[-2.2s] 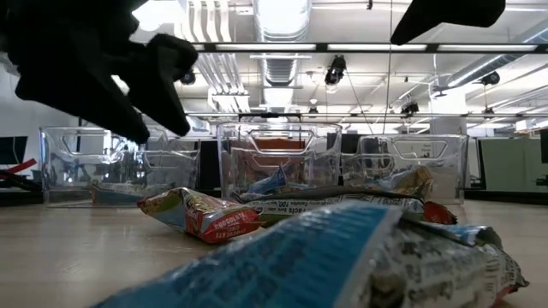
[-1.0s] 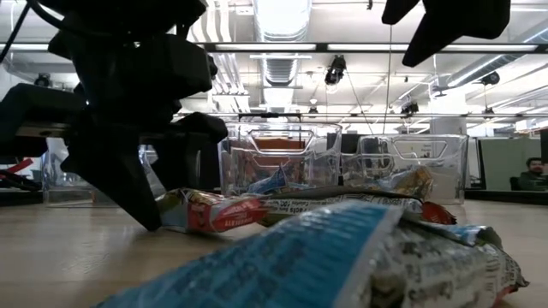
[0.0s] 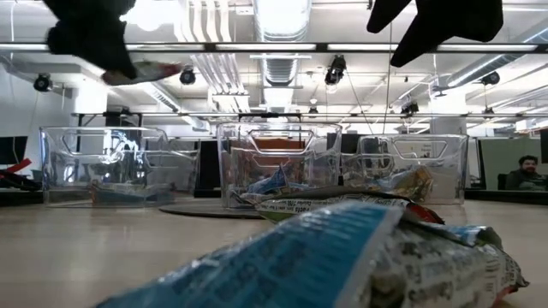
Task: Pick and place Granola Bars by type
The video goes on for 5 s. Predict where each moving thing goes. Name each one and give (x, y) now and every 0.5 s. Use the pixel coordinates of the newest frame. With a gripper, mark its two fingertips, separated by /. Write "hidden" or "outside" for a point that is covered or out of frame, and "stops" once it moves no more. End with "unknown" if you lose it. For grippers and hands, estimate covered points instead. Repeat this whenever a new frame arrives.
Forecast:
red and green granola bar: (142, 73) (129, 139) (119, 193) stops
green, red and blue granola bar: (348, 211) (348, 211) (348, 211) (348, 211) (348, 211) (326, 181) (268, 105) (210, 30) (199, 17) (201, 21) (200, 23)
robot's left gripper: (131, 78)/(135, 75) (99, 127)/(105, 126) (111, 135)/(121, 132) (142, 40)/(146, 27) (122, 47)/(124, 32) (123, 50)/(124, 35) (109, 50)/(114, 29) (137, 20)/outside (163, 29)/(170, 1) (176, 25)/outside (179, 33)/(187, 2)
robot's right gripper: (372, 37)/(391, 64) (360, 37)/(381, 64) (365, 22)/(386, 58) (362, 97)/(384, 132) (351, 237)/(386, 248) (330, 230)/(343, 235) (215, 66)/(219, 72) (205, 22)/(208, 27) (207, 26)/(210, 31) (209, 30)/(213, 34) (213, 34)/(216, 39)

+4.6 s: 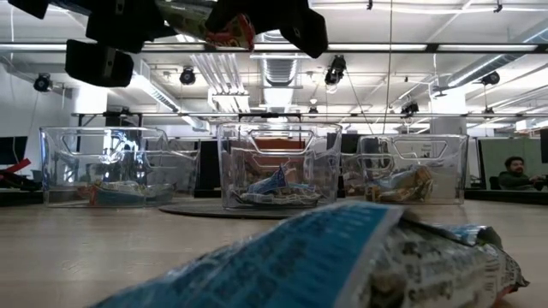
green, red and blue granola bar: (202, 22) (200, 24) (197, 25) (197, 25) (197, 26) (177, 58) (152, 98) (127, 137) (94, 174) (79, 189) (79, 189)
robot's left gripper: (177, 30)/outside (178, 34)/(187, 3) (173, 38)/(180, 9) (178, 44)/(184, 16) (179, 39)/(185, 7) (177, 30)/(180, 14) (150, 61)/(153, 51) (113, 97)/(117, 97) (115, 120)/(124, 120) (145, 31)/(145, 15) (125, 33)/(120, 13)
robot's right gripper: (213, 34)/(216, 39) (213, 35)/(216, 40) (213, 36)/(217, 40) (213, 36)/(216, 40) (217, 45)/(220, 49) (208, 34)/(214, 43) (199, 21)/(219, 49) (199, 27)/(220, 53) (206, 25)/(225, 56) (397, 34)/(349, 75) (529, 120)/(391, 155)

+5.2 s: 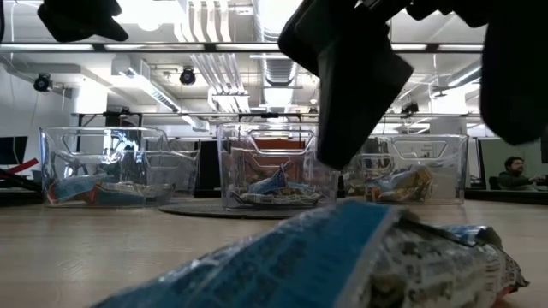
blue and white granola bar: (330, 267) (286, 216) (242, 164) (202, 109) (178, 38) (178, 39) (181, 44) (183, 47) (183, 48) (183, 52) (175, 72)
robot's left gripper: (125, 36)/(121, 16) (128, 32)/(125, 11) (127, 32)/(124, 9) (121, 33)/(128, 7) (123, 40)/(133, 10) (125, 51)/(133, 19) (143, 48)/(150, 16) (159, 61)/(167, 29) (164, 55)/(171, 29) (162, 55)/(165, 41) (169, 43)/(171, 30)
robot's right gripper: (474, 140)/(334, 164) outside/(338, 254) (407, 299)/(353, 273) (217, 110)/(222, 115) (194, 48)/(201, 54) (192, 49)/(198, 54) (193, 56)/(199, 61) (193, 59)/(199, 63) (192, 58)/(198, 63) (192, 59)/(200, 65) (218, 80)/(242, 97)

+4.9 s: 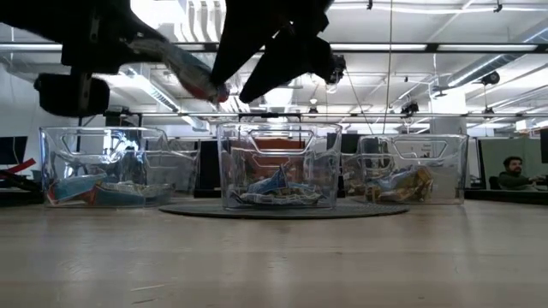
blue and white granola bar: (181, 67) (149, 95) (118, 136) (101, 163) (88, 176) stops
robot's left gripper: (162, 60)/(166, 46) (143, 45)/(146, 41) (113, 100)/(116, 101) (112, 100)/(119, 103) (143, 39)/(152, 35) (167, 10)/outside (185, 9)/outside (165, 11)/outside (182, 10)/outside (195, 29)/(199, 9) (197, 34)/(202, 15)
robot's right gripper: (217, 83)/(240, 98) (232, 68)/(257, 85) (233, 72)/(258, 87) (233, 71)/(258, 87) (234, 50)/(258, 69) outside/(261, 13) outside/(213, 1) outside/(290, 17) outside/(369, 14) (356, 13)/(353, 42) (363, 21)/(360, 47)

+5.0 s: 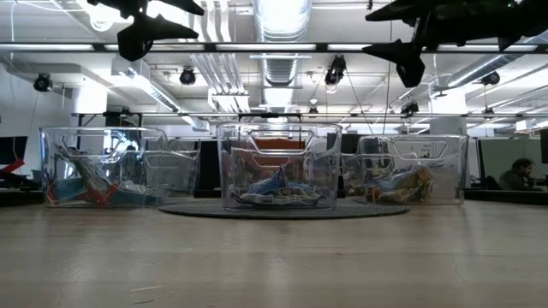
green, red and blue granola bar: (77, 191) (77, 191) (77, 191) (77, 191) (77, 191) (77, 191) (65, 192) stops
blue and white granola bar: (88, 176) (88, 176) (88, 176) (88, 176) (88, 176) (88, 176) (70, 186) stops
clear plastic bin: (118, 167) (118, 167) (118, 167) (118, 167) (118, 167) (118, 167) (98, 167) stops
robot's left gripper: (197, 34)/(202, 15) (196, 36)/(201, 18) (196, 37)/(201, 19) (197, 41)/(202, 23) (196, 42)/(201, 24) (167, 100)/(172, 87) (149, 128)/(151, 117) (144, 89)/(146, 74) (144, 97)/(146, 83) (145, 85)/(140, 76) (138, 88)/(128, 78)
robot's right gripper: (363, 21)/(360, 47) (390, 24)/(385, 53) (423, 31)/(412, 60) (431, 36)/(419, 65) (430, 48)/(419, 76) (430, 73)/(421, 98) stops

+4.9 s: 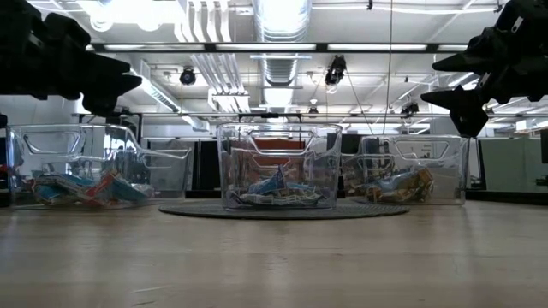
robot's right gripper: (431, 74)/(421, 99) (431, 74)/(421, 99) (431, 74)/(421, 99) (431, 74)/(421, 99) (436, 66)/(425, 91) (440, 57)/(425, 69) (461, 44)/(436, 57) stops

